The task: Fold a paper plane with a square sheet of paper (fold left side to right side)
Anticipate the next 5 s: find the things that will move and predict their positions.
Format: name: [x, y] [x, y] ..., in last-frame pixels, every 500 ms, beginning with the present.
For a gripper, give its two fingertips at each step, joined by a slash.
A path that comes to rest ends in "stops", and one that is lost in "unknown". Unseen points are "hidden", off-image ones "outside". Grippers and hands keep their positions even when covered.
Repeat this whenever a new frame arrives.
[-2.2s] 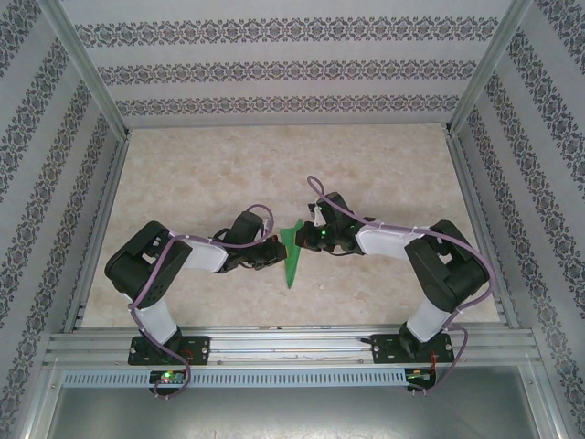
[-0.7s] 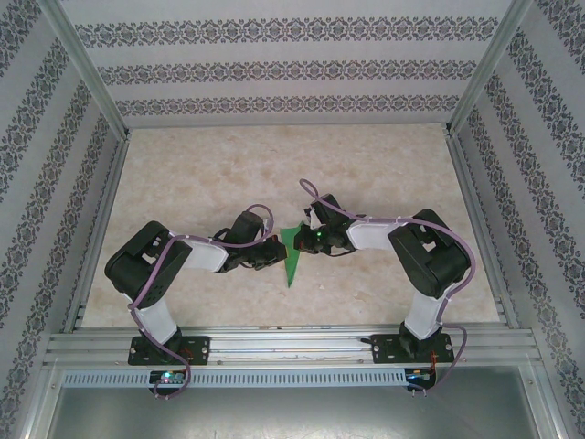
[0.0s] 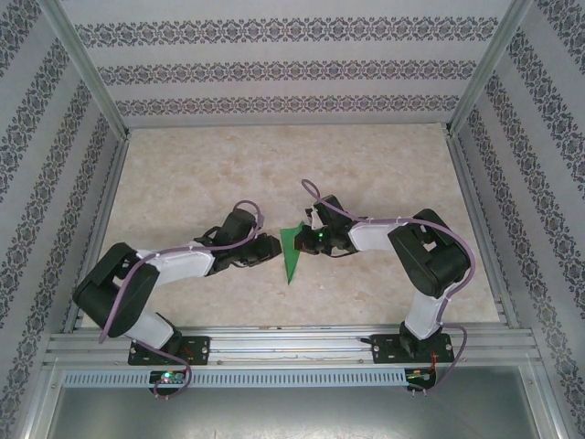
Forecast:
green paper plane: [292, 246] [292, 246] [292, 247] [293, 248] [294, 249] [293, 251] [290, 255] stops
robot's left gripper: [276, 252]/[281, 250] [287, 255]/[288, 255] [293, 262]/[294, 261] [296, 268]/[296, 268] [297, 270]/[298, 270] [295, 273]/[296, 273] [290, 280]/[291, 280] [288, 281]/[288, 281] stops
robot's right gripper: [295, 247]/[296, 247] [295, 247]/[296, 247] [295, 247]/[295, 247] [295, 247]/[295, 247] [294, 247]/[295, 247] [302, 237]/[302, 237] [292, 254]/[292, 254] [287, 250]/[287, 250] [288, 251]/[288, 251] [293, 245]/[294, 245] [306, 230]/[306, 230]

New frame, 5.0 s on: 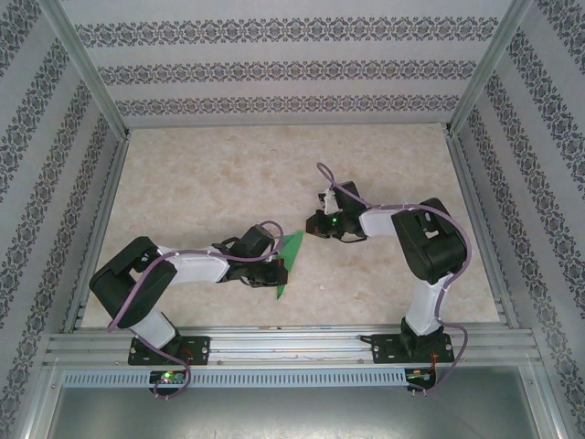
robot's left gripper: [286, 282]/[286, 282] [286, 282]/[286, 282] [286, 282]/[286, 282] [286, 282]/[286, 282] [288, 276]/[289, 276] [284, 285]/[285, 284] [285, 290]/[285, 290] [285, 291]/[285, 291] [285, 293]/[285, 293] [282, 302]/[283, 302] [279, 275]/[280, 274]
robot's right gripper: [306, 230]/[306, 230] [304, 233]/[304, 233] [288, 256]/[288, 256] [285, 257]/[285, 257] stops

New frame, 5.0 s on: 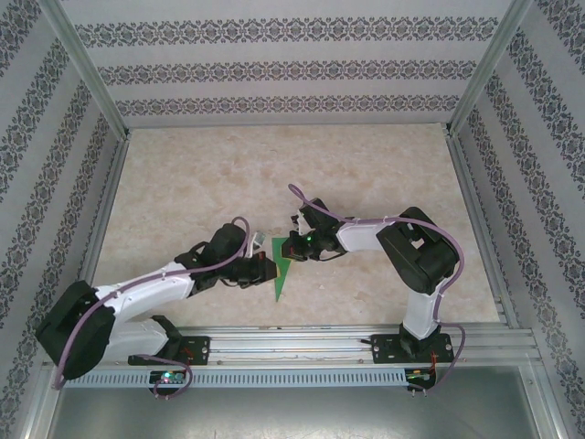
green paper plane: [281, 261] [280, 261] [279, 261] [278, 261] [282, 258] [284, 256] [284, 256] [284, 253] [284, 246] [284, 239] [284, 244]
robot's left gripper: [279, 275]/[280, 275] [288, 274]/[288, 274] [287, 280]/[287, 280] [281, 297]/[281, 297] [266, 284]/[269, 284] [232, 253]/[249, 252] [214, 249]/[237, 247] [212, 252]/[236, 250] [209, 245]/[236, 241] [217, 245]/[242, 239] [220, 247]/[244, 239]
robot's right gripper: [283, 257]/[283, 257] [282, 256]/[282, 257] [281, 256]/[282, 256] [281, 256]/[282, 257] [282, 249]/[287, 250] [283, 246]/[302, 246] [284, 248]/[302, 247] [293, 251]/[295, 251] [307, 226]/[307, 226] [298, 229]/[299, 229] [293, 238]/[293, 238]

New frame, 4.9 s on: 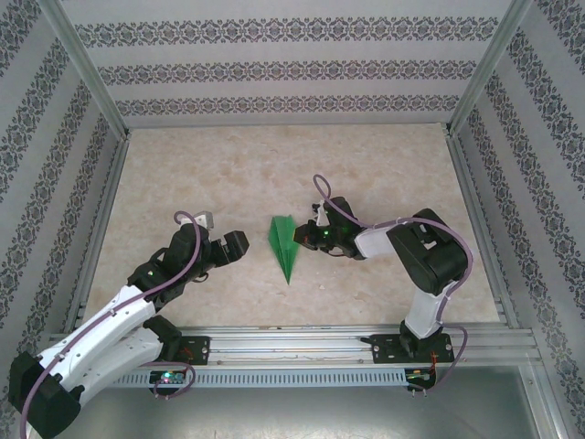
green paper plane: [284, 244] [285, 243] [285, 243] [285, 243] [285, 243] [286, 243] [286, 243] [285, 244] [287, 231] [295, 192] [296, 185]
robot's left gripper: [220, 247]/[244, 239] [221, 248]/[245, 240] [215, 245]/[242, 236] [208, 254]/[235, 245] [206, 255]/[234, 247] [206, 256]/[234, 248] [206, 256]/[233, 248] [205, 256]/[233, 248] [205, 256]/[233, 248] [204, 257]/[233, 252] [213, 256]/[240, 257]
robot's right gripper: [293, 238]/[293, 238] [293, 235]/[298, 238] [299, 228]/[313, 230] [282, 249]/[299, 247] [277, 250]/[295, 248] [282, 252]/[292, 250] [284, 254]/[289, 253] [284, 256]/[288, 256] [286, 257]/[286, 257] [296, 203]/[296, 203] [297, 194]/[298, 194]

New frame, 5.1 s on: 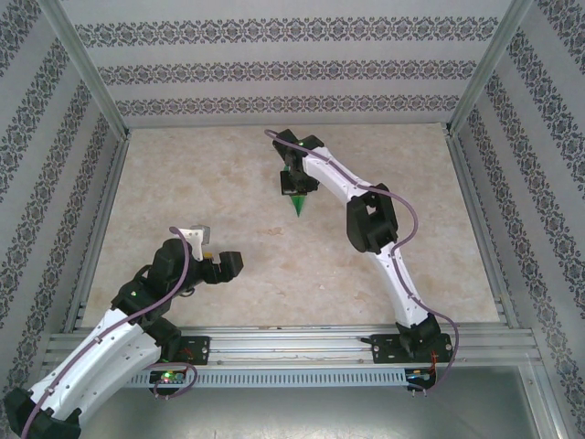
robot's left gripper: [213, 256]/[240, 257] [214, 257]/[242, 258] [214, 257]/[242, 258] [211, 255]/[240, 256] [211, 255]/[240, 256] [208, 254]/[237, 253] [197, 244]/[227, 238] [174, 221]/[207, 214] [160, 212]/[196, 208] [165, 211]/[199, 209] [176, 209]/[208, 211]
robot's right gripper: [297, 194]/[298, 194] [301, 196]/[302, 196] [300, 198]/[304, 198] [298, 198]/[305, 198] [298, 195]/[307, 195] [301, 194]/[315, 194] [329, 189]/[350, 188] [383, 206]/[416, 214] [381, 209]/[413, 211] [373, 206]/[404, 204] [378, 198]/[409, 198]

